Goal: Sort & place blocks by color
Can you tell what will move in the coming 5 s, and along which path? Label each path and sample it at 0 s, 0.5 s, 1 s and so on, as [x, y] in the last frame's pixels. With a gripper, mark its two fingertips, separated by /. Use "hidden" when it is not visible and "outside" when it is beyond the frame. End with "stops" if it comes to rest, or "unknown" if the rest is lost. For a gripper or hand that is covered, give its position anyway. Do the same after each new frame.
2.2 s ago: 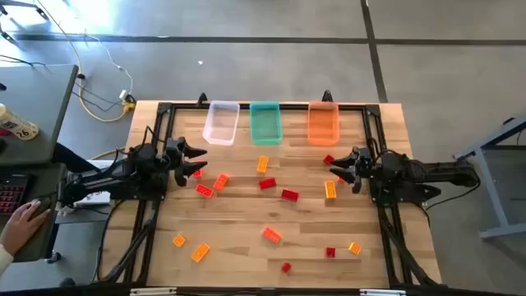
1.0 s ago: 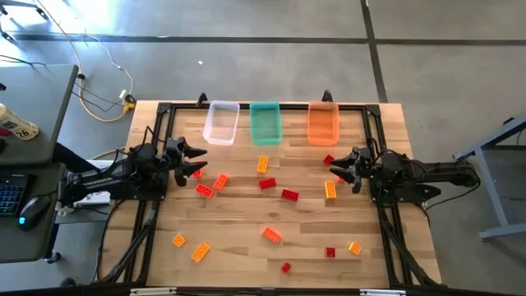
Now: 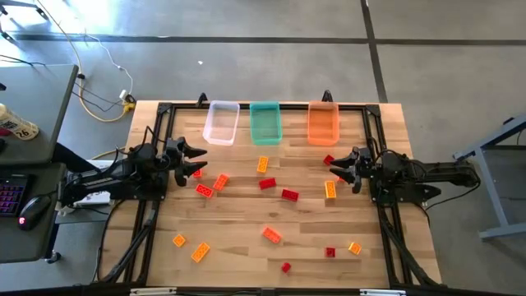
robot's left gripper: [208, 153]/[208, 163] [207, 153]/[208, 163] [208, 153]/[208, 163] [208, 153]/[208, 163] [208, 153]/[207, 161] [201, 145]/[199, 152] [200, 137]/[202, 147] [208, 147]/[213, 154] [223, 162]/[228, 167] [220, 163]/[228, 170] [219, 169]/[228, 175]

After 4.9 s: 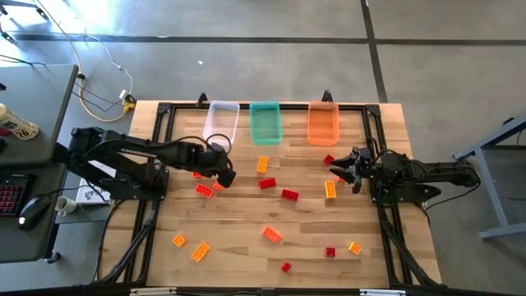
orange-red brick: [221, 182] [221, 182] [221, 182] hidden hidden [226, 145] [220, 120] [221, 122] [223, 123] [222, 133] [224, 133]
robot's left gripper: [219, 169]/[229, 175] [217, 174]/[227, 181] [215, 177]/[225, 184] [219, 180]/[223, 184] [224, 173]/[227, 177] [226, 141]/[230, 146] [217, 120]/[221, 124] [218, 124]/[222, 128] [218, 127]/[223, 129] [217, 128]/[225, 129] [222, 126]/[229, 128]

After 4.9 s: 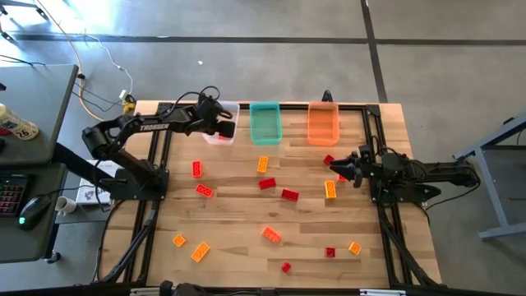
dark red brick: [289, 195] [289, 195] [289, 195] [289, 195] [289, 195] [289, 195] [289, 195] [289, 195] [289, 195] [289, 183] [301, 157]
robot's left gripper: [220, 127]/[227, 129] [223, 119]/[230, 120] [219, 110]/[225, 112] [220, 113]/[226, 116] [216, 122]/[222, 126] [216, 122]/[222, 127] [216, 122]/[222, 127] [215, 123]/[221, 129] [214, 127]/[219, 132] [214, 131]/[219, 137] [220, 132]/[223, 139]
robot's right gripper: [330, 167]/[330, 163] [336, 154]/[335, 151] [348, 144]/[346, 139] [322, 158]/[322, 151] [303, 176]/[305, 168] [293, 189]/[295, 181] [288, 200]/[292, 188] [290, 202]/[294, 190] [291, 201]/[293, 196] [287, 192]/[290, 189] [296, 160]/[300, 157]

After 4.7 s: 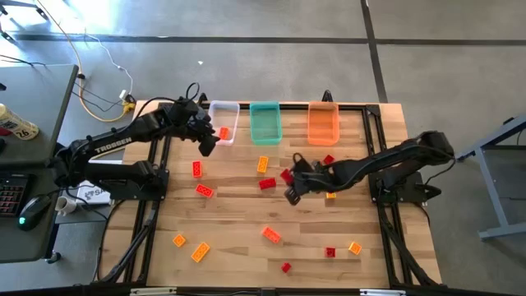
dark red brick: [288, 178] [309, 143] [321, 121] hidden hidden hidden hidden [325, 135] stops
robot's left gripper: [215, 133]/[220, 139] [221, 133]/[225, 139] [221, 133]/[225, 139] [221, 133]/[225, 139] [222, 135]/[226, 141] [224, 145]/[228, 152] [214, 152]/[219, 159] [195, 159]/[202, 165] [192, 179]/[199, 184] [189, 198]/[197, 205] [191, 217]/[198, 223]
robot's right gripper: [288, 182]/[292, 178] [305, 143]/[310, 140] [324, 125]/[329, 123] [325, 129]/[330, 128] [324, 137]/[328, 135] [322, 137]/[330, 133] [321, 131]/[327, 126] [318, 125]/[325, 121] [313, 132]/[320, 128] [306, 147]/[313, 142] [304, 154]/[310, 149]

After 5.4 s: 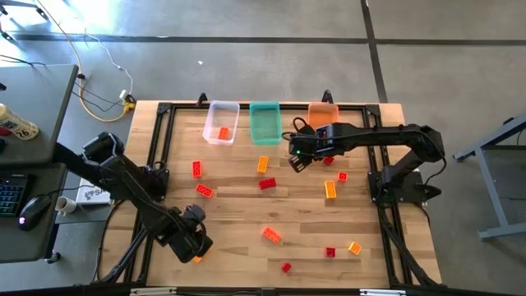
yellow brick: [201, 252] hidden hidden hidden hidden hidden hidden hidden [251, 141] [252, 132] [255, 118]
robot's left gripper: [195, 230]/[202, 236] [198, 241]/[204, 248] [198, 244]/[205, 251] [199, 243]/[206, 250] [201, 246]/[207, 253] [206, 244]/[209, 248] [227, 212]/[230, 217] [243, 177]/[247, 182] [249, 151]/[252, 155] [250, 121]/[254, 124] [256, 112]/[259, 115]
robot's right gripper: [303, 155]/[310, 150] [303, 155]/[310, 150] [303, 155]/[310, 150] [303, 155]/[310, 150] [303, 155]/[310, 150] [303, 156]/[310, 151] [303, 157]/[310, 152] [304, 150]/[311, 145] [307, 141]/[314, 136] [306, 134]/[313, 130] [297, 134]/[304, 129]

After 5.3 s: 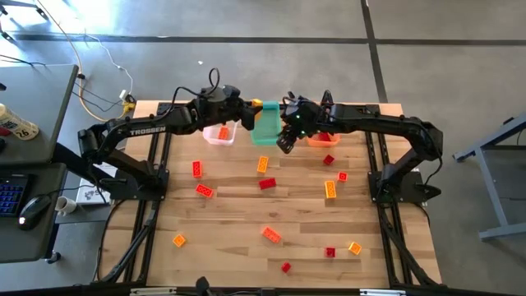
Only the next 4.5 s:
yellow brick: [256, 109] [258, 101] [259, 99] [260, 100] [261, 102] [266, 105] [275, 106] [275, 115] [270, 124] [266, 127]
robot's left gripper: [257, 103]/[261, 106] [258, 95]/[262, 98] [260, 94]/[264, 97] [261, 96]/[265, 98] [262, 98]/[265, 101] [260, 101]/[267, 106] [257, 105]/[265, 112] [254, 112]/[262, 119] [246, 126]/[254, 134] [240, 131]/[247, 140]
robot's right gripper: [278, 135]/[282, 129] [264, 116]/[269, 111] [262, 106]/[267, 101] [259, 108]/[264, 103] [259, 109]/[262, 106] [265, 113]/[267, 111] [275, 113]/[278, 111] [275, 123]/[278, 121] [271, 132]/[274, 130] [267, 135]/[270, 132]

